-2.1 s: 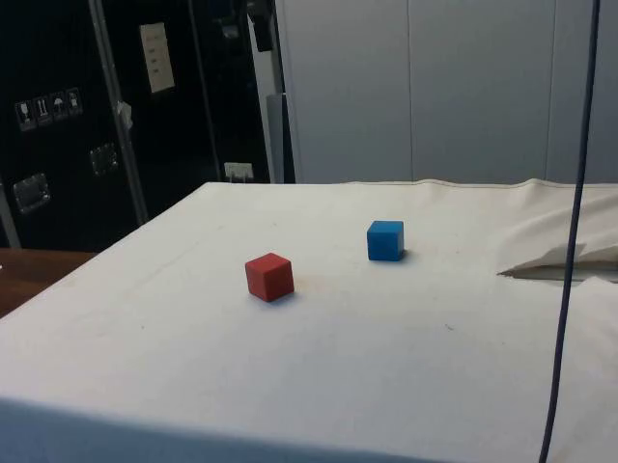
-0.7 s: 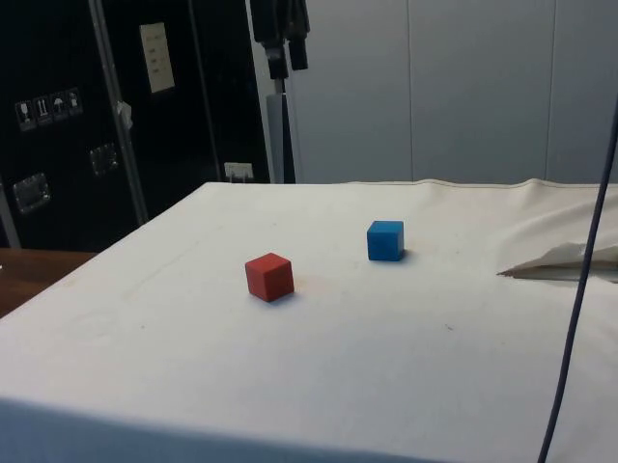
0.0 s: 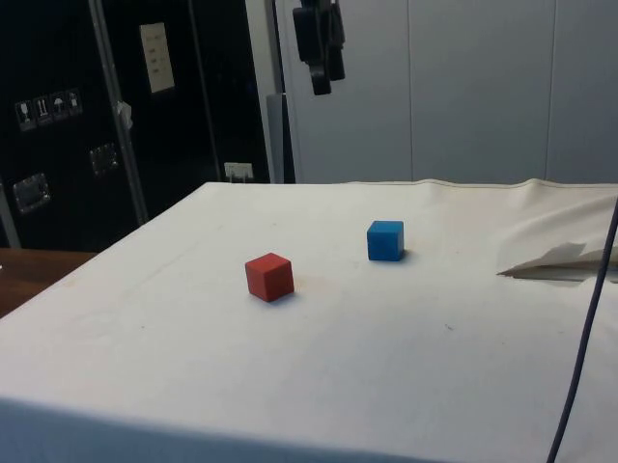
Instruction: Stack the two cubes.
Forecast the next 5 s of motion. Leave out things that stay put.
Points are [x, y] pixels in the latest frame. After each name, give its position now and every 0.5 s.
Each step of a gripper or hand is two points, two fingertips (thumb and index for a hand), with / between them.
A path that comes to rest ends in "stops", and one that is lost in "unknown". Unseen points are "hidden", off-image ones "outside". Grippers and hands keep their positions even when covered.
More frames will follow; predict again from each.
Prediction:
robot gripper: [323, 93]/[337, 78] [351, 104]/[362, 87] [348, 123]/[362, 104] [349, 139]/[365, 119] [362, 155]/[377, 135] [375, 175]/[390, 156] [380, 193]/[396, 174] [380, 201]/[397, 181] [379, 208]/[394, 188] [378, 216]/[390, 195] [379, 220]/[390, 198]
human hand: outside outside outside outside outside [9, 154]/[13, 171] [23, 122]/[27, 147] outside outside outside [190, 33]/[190, 42]

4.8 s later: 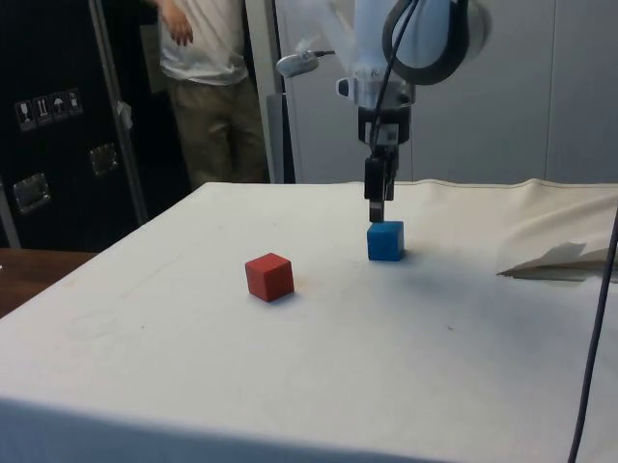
blue cube: [385, 240] [385, 240] [385, 240] [385, 240] [385, 240] [385, 240] [385, 240] [386, 239] [386, 239] [372, 226] [352, 207]
robot gripper: [377, 220]/[387, 199] [382, 219]/[393, 198] [380, 221]/[393, 202] [376, 222]/[390, 204] [376, 227]/[390, 208] [377, 235]/[390, 216] [373, 238]/[387, 219] [376, 242]/[388, 224] [380, 246]/[389, 229] [368, 235]/[377, 219] [347, 218]/[357, 200]
human hand: [190, 33]/[190, 42] outside [176, 9]/[169, 14] [169, 11]/[161, 16] [164, 13]/[157, 20] stops

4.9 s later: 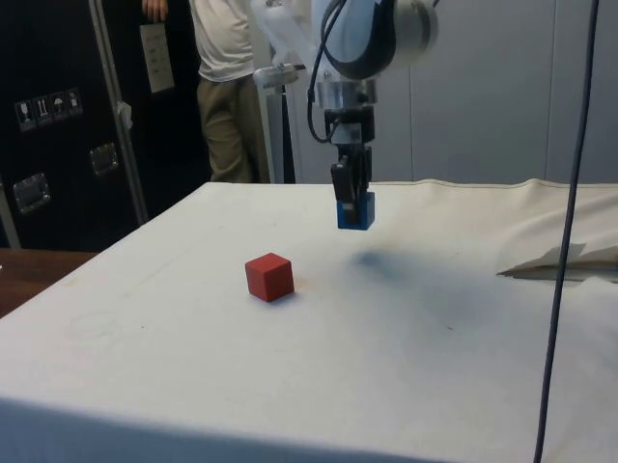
blue cube: [355, 210] [339, 195] [323, 190] [303, 192] [283, 196] [266, 202] [255, 216] [255, 230] [260, 240] [262, 247] [262, 251]
robot gripper: [351, 221]/[360, 204] [334, 206]/[344, 188] [318, 201]/[328, 183] [298, 204]/[308, 186] [278, 207]/[288, 189] [261, 212]/[271, 195] [250, 228]/[261, 209] [250, 242]/[261, 223] [256, 253]/[265, 233] [257, 259]/[267, 240] [255, 262]/[267, 241]

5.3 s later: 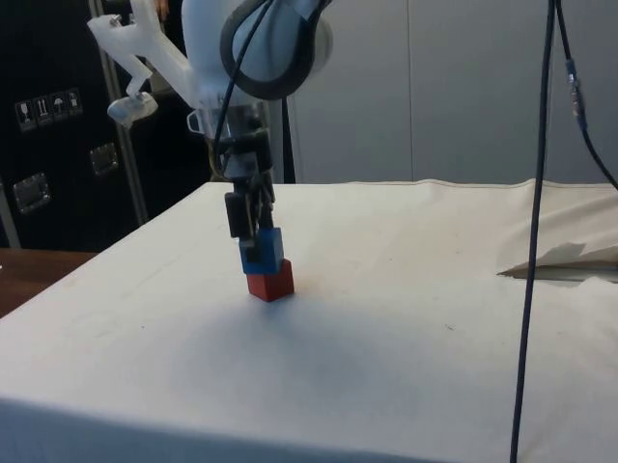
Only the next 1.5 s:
robot gripper: [253, 260]/[268, 237] [245, 225]/[262, 203] [249, 199]/[265, 179] [246, 181]/[263, 163]

